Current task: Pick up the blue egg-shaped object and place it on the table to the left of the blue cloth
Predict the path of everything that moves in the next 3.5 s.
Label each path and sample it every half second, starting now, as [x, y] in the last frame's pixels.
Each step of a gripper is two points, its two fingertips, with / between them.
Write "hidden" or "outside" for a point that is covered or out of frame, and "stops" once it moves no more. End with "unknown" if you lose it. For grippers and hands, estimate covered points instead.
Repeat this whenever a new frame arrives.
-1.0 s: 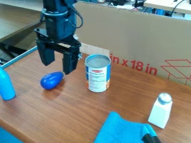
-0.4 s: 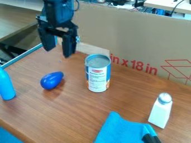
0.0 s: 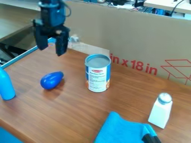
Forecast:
blue egg-shaped object: [52, 80] [52, 80] [50, 80] [50, 80] [40, 81] [38, 107] [49, 124] [56, 126]
black robot gripper: [44, 49]/[59, 55] [44, 59]/[59, 65] [43, 74]/[57, 80] [45, 81]/[57, 86] [35, 83]/[49, 88] [35, 110]/[48, 117] [44, 126]/[58, 134] [48, 123]/[63, 134]

